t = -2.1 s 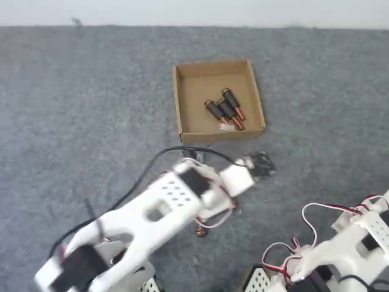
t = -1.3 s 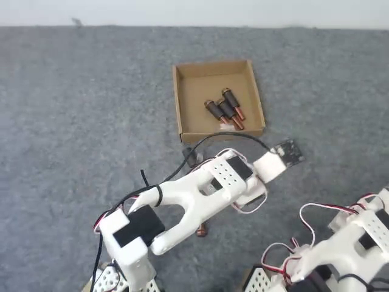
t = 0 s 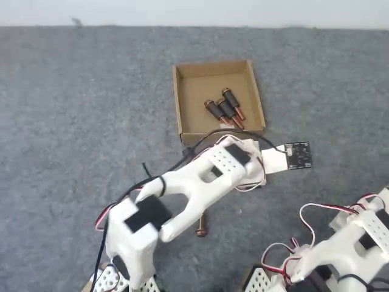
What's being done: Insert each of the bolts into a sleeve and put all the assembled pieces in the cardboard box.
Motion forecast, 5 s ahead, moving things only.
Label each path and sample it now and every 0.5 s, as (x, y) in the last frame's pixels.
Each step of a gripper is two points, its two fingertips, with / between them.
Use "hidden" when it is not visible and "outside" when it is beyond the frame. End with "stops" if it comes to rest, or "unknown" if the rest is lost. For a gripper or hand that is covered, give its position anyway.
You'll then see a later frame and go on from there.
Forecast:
copper bolt: hidden hidden hidden (228, 158) hidden hidden hidden (105, 181) stops
black sleeve: hidden hidden hidden hidden hidden hidden hidden (264, 88) (233, 86) (201, 108) (194, 131)
left gripper: (229, 182)/(232, 198) (229, 184)/(231, 196) (229, 182)/(235, 187) (226, 149)/(232, 153) (170, 151)/(177, 152) (114, 153)/(121, 151) (107, 162)/(113, 160) (99, 171)/(106, 169) (98, 173)/(105, 170) (98, 173)/(105, 170) (100, 168)/(106, 165)
right gripper: (339, 233)/(346, 240) (337, 233)/(345, 240) (337, 233)/(345, 240) (337, 233)/(345, 240) (324, 210)/(334, 215) (311, 187)/(322, 190) (287, 143)/(299, 143) (262, 98)/(275, 96) (227, 88)/(240, 85) (195, 111)/(208, 106) (189, 134)/(200, 129)

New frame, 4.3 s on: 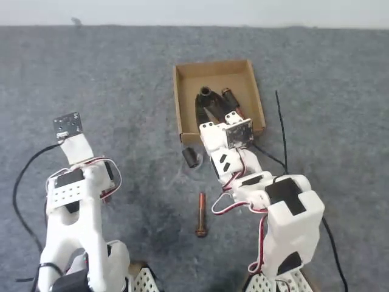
copper bolt: (105, 181) (105, 180) hidden hidden hidden (168, 108) (188, 123) (198, 144) (194, 151) (188, 137) (191, 137)
black sleeve: (205, 96) (194, 127) (194, 138) (193, 149) (193, 154) (193, 154) (193, 154) hidden hidden hidden hidden
left gripper: (98, 173)/(105, 170) (98, 172)/(105, 170) (103, 161)/(109, 159) (107, 149)/(114, 148) (130, 121)/(137, 121) (163, 102)/(170, 103) (184, 118)/(192, 120) (194, 141)/(202, 144) (191, 147)/(199, 150) (184, 133)/(193, 136) (187, 132)/(196, 135)
right gripper: (199, 99)/(212, 94) (189, 130)/(201, 125) (188, 141)/(200, 136) (187, 152)/(200, 147) (187, 157)/(199, 151) stops

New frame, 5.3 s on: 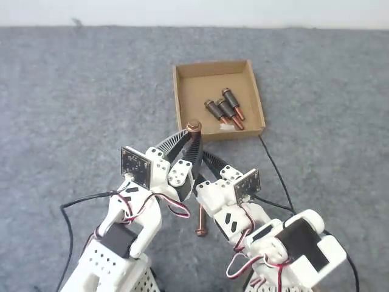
copper bolt: (193, 136) (191, 129) (192, 127) (192, 127) (191, 125) (190, 126) (190, 131) (190, 138) (191, 149) (195, 151) (196, 156)
left gripper: (190, 131)/(198, 134) (187, 123)/(196, 126) (188, 122)/(196, 123) (188, 121)/(196, 123) (186, 119)/(195, 121) (186, 121)/(194, 123) (186, 125)/(194, 128) (185, 132)/(194, 135) (187, 144)/(194, 146) (191, 144)/(199, 147) (188, 149)/(199, 152)

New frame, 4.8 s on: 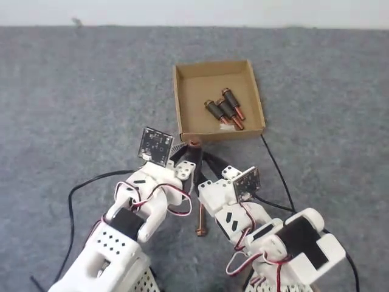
copper bolt: (195, 153) (196, 159) (197, 159) (198, 159) (207, 156) (215, 157) (222, 151) (240, 129) (252, 106) (245, 93) hidden
black sleeve: hidden (196, 158) (196, 158) (198, 158) (207, 155) (215, 155) (222, 148) (240, 125) (253, 105) hidden hidden
left gripper: (190, 147)/(199, 149) (185, 153)/(198, 158) (169, 150)/(188, 153) (126, 153)/(129, 153) (122, 173)/(127, 173) (123, 173)/(128, 173) (123, 173)/(128, 173) (123, 173)/(128, 173) (122, 173)/(127, 173) (118, 173)/(123, 173) (119, 173)/(123, 173)
right gripper: (190, 159)/(203, 154) (190, 160)/(203, 155) (191, 159)/(204, 154) (191, 159)/(204, 154) (201, 154)/(214, 148) (209, 154)/(222, 149) (216, 147)/(229, 142) (234, 125)/(246, 122) (246, 103)/(258, 100) (238, 93)/(250, 91) (235, 97)/(250, 94)

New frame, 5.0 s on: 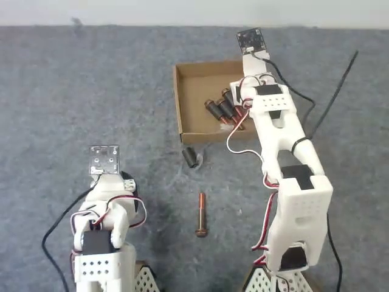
left gripper: (119, 173)/(123, 173) (119, 172)/(124, 172) (119, 172)/(124, 172) (119, 172)/(124, 172) (119, 172)/(124, 172) (119, 172)/(124, 172) (119, 172)/(124, 172) (119, 172)/(124, 172) (119, 172)/(124, 172) (119, 172)/(124, 172) (130, 176)/(135, 177)
right gripper: (235, 97)/(250, 94) (230, 108)/(247, 104) (202, 136)/(217, 128) (189, 155)/(203, 146) (184, 161)/(198, 151) (187, 159)/(200, 151) (191, 156)/(203, 149) (195, 153)/(205, 147) (226, 159)/(237, 154) (273, 175)/(284, 174) (300, 186)/(311, 187)

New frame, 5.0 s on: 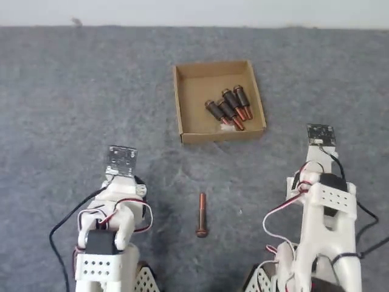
left gripper: (130, 176)/(135, 177) (157, 189)/(162, 192) (187, 215)/(191, 220) (188, 219)/(194, 229) (200, 221)/(206, 234) (209, 209)/(215, 223) (202, 206)/(204, 222) (201, 207)/(203, 221) (201, 209)/(203, 220) (202, 211)/(203, 218) (197, 183)/(201, 188)
right gripper: (300, 186)/(311, 187) (303, 190)/(314, 192) (308, 193)/(319, 196) (312, 195)/(323, 198) stops

